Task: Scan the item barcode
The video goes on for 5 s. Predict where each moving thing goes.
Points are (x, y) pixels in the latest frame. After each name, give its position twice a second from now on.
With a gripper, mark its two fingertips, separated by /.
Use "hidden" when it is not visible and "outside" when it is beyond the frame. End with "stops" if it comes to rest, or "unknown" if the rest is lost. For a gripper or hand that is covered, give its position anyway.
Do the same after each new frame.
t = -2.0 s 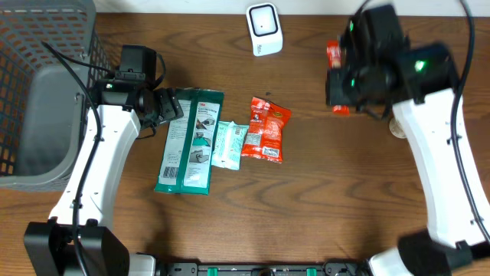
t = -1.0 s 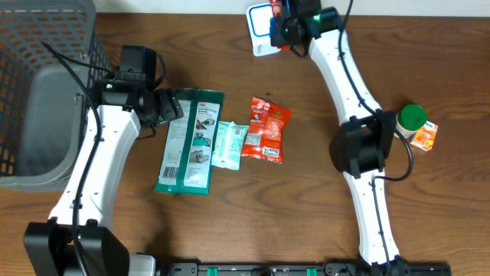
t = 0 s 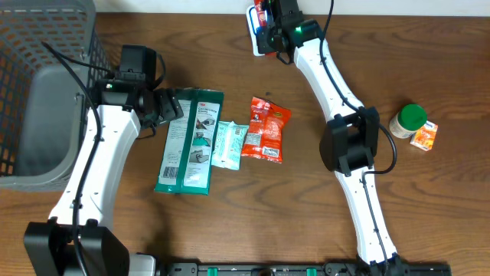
red stick sachet: (264, 26) (268, 29) (297, 21) (345, 52) (379, 100) (384, 136) (390, 127) (401, 126) stops
white jar with green lid: (408, 121) (408, 121) (408, 121) (408, 121) (408, 121) hidden hidden hidden hidden (423, 116) (426, 115)
robot's right gripper: (267, 39)/(267, 39) (269, 41)/(269, 41) (302, 40)/(302, 40) (347, 71)/(347, 71) (382, 123)/(382, 123) (389, 150)/(389, 150) (399, 136)/(399, 136) (408, 137)/(412, 137) (390, 138)/(409, 140) (367, 114)/(402, 122) (306, 110)/(332, 120)

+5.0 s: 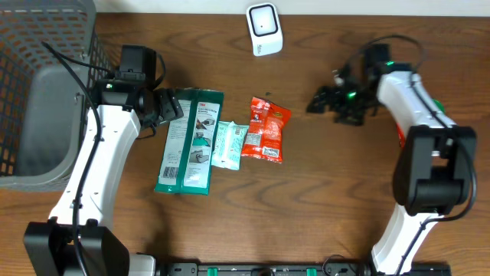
red snack bag: (266, 130) (264, 130) (264, 131) (265, 131) (270, 133) (291, 133) (325, 128) (331, 130) (316, 131) (316, 134) (325, 140)
robot's right gripper: (306, 110)/(332, 120) (254, 124)/(280, 128) (255, 127)/(278, 129) (260, 129)/(279, 131) (264, 131)/(273, 132) (302, 127)/(302, 127) (321, 129)/(321, 129) (329, 128)/(329, 128) (313, 128)/(313, 128) (316, 134)/(316, 134) (326, 139)/(326, 139)

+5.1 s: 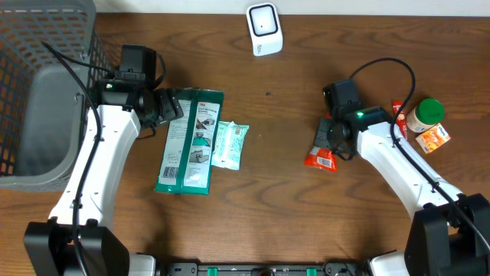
red snack bag: (328, 141) (338, 144) (352, 146) (335, 149) (340, 139) (351, 126) (328, 128) (306, 134) (290, 142) (291, 143) (288, 146)
robot's right gripper: (331, 141)/(331, 141) (343, 143)/(343, 143) (363, 151)/(363, 151) (337, 143)/(337, 143) (325, 142)/(325, 142) (353, 126)/(353, 126) (347, 128)/(347, 128) (291, 136)/(295, 135) (270, 133)/(295, 126) (303, 118)/(321, 116) (297, 140)/(306, 138)

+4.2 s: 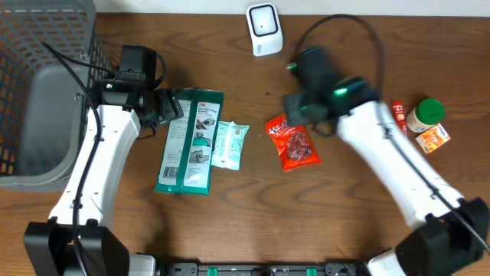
red snack bag: (292, 141) (290, 144) (287, 147) (284, 150) (283, 150) (285, 146) (304, 130) (310, 136) (309, 141) (307, 140) (299, 116)
robot's right gripper: (286, 112)/(310, 108) (302, 128)/(317, 126) (292, 147)/(301, 145) (284, 148)/(305, 145) (284, 157)/(298, 153) (289, 153)/(291, 152) (315, 128)/(315, 128) (311, 142)/(315, 147) (308, 123)/(331, 145) (307, 142)/(315, 149) (309, 139)/(309, 139)

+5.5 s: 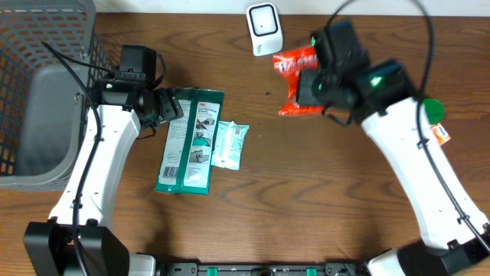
red snack bag: (301, 81) (274, 30) (265, 10) (266, 9) (265, 9) (264, 11) (264, 10) hidden (261, 15) (262, 11) (264, 7)
robot's right gripper: (310, 88)/(310, 88) (273, 15)/(273, 15) outside (274, 6)/(274, 6) (269, 3)/(269, 3) (274, 8)/(274, 8) (270, 4)/(270, 4) outside (268, 13)/(268, 13) (269, 8)/(269, 8) (275, 12)/(275, 12)

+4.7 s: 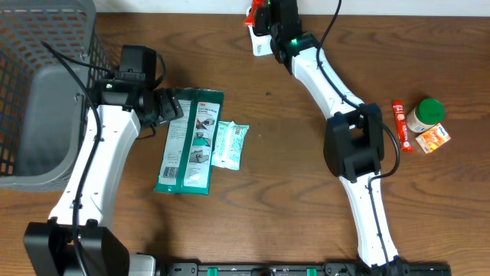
red snack bag: (263, 9) (266, 6) (269, 2) hidden (263, 12) (263, 12) (263, 12) (268, 10) (273, 9) (312, 30) (348, 94)
robot's right gripper: (270, 6)/(270, 6) (275, 10)/(275, 10) outside outside outside (271, 10)/(271, 10) (271, 7)/(271, 7) (277, 8)/(277, 8) (280, 9)/(280, 9) (329, 25)/(329, 25) (355, 100)/(355, 100)

